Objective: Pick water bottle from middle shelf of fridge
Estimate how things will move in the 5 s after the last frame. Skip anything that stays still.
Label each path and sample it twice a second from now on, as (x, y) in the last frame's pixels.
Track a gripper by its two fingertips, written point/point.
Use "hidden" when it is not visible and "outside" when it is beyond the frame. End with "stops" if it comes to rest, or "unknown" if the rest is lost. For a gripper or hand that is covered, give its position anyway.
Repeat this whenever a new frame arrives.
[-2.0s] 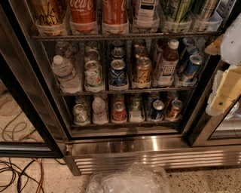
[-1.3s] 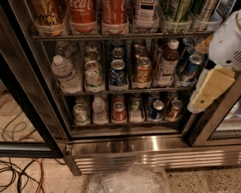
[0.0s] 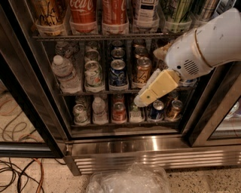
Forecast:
robot gripper with yellow fingers: (137, 103)/(154, 53) (123, 110)/(140, 57) (97, 123)/(120, 66) (67, 131)/(105, 79) (47, 134)/(93, 87) (34, 136)/(85, 92) (25, 139)/(83, 101) (19, 132)/(79, 100) (9, 132)/(72, 101) (2, 132)/(68, 102) (1, 143)/(54, 111)

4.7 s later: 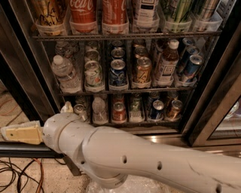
robot gripper with yellow fingers: (1, 131)/(68, 102) (0, 149)/(48, 116) (0, 153)/(46, 123) (0, 149)/(58, 126) (6, 141)/(70, 126) (13, 134)/(76, 123) (15, 128)/(78, 119) (19, 119)/(81, 114) (22, 109)/(85, 106) (20, 106)/(84, 104) (21, 105)/(85, 102)

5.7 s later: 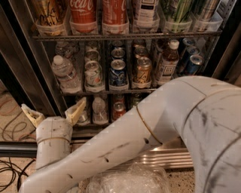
robot gripper with yellow fingers: (23, 105)/(85, 98) (27, 106)/(88, 96) (37, 108)/(92, 100) (44, 97)/(88, 90) (51, 86)/(84, 81) (54, 78)/(83, 73) (51, 74)/(84, 71) (51, 73)/(84, 71) stops

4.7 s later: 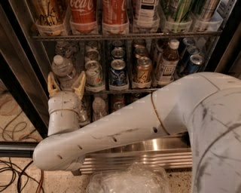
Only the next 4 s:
clear plastic water bottle: (66, 74) (66, 73) (66, 72) (67, 71) (68, 70) (67, 69) (66, 66) (59, 60) (55, 61)
robot gripper with yellow fingers: (50, 72)/(83, 71) (51, 72)/(83, 70) (52, 70)/(82, 68) (53, 68)/(82, 66) (55, 67)/(81, 65) (57, 68)/(78, 65) (55, 65)/(75, 62) (47, 59)/(69, 55) (43, 61)/(67, 57)

